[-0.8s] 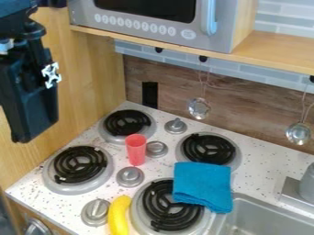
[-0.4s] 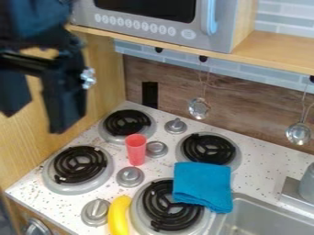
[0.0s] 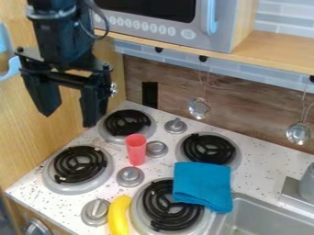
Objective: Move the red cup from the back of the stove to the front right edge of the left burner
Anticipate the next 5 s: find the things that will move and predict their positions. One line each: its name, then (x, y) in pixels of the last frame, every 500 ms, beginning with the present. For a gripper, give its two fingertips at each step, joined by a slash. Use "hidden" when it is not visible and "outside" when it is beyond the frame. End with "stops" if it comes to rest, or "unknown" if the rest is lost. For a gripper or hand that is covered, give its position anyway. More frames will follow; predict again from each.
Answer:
red plastic cup: (136, 149) (136, 149) (136, 149) (136, 149) (136, 149) (136, 149) (136, 149) (136, 148) (136, 148) (136, 146) (133, 137)
black robot gripper: (46, 116)/(89, 127) (88, 118)/(122, 124) (110, 123)/(139, 126) (103, 134)/(132, 137) (96, 144)/(124, 147) (98, 139)/(127, 142) (102, 138)/(129, 141) (105, 140)/(133, 143) (117, 143)/(132, 143) (124, 143)/(131, 142) (120, 134)/(126, 134)

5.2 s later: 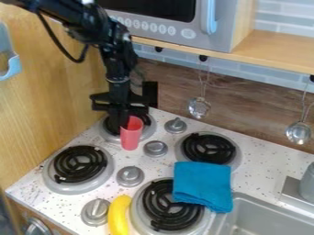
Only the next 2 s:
red plastic cup: (131, 133) (106, 148) (102, 163) (93, 168) (91, 177)
black robot gripper: (118, 130)/(124, 130) (92, 145)/(99, 144) (86, 160)/(94, 159) (78, 164)/(85, 164) (76, 173)/(83, 173)

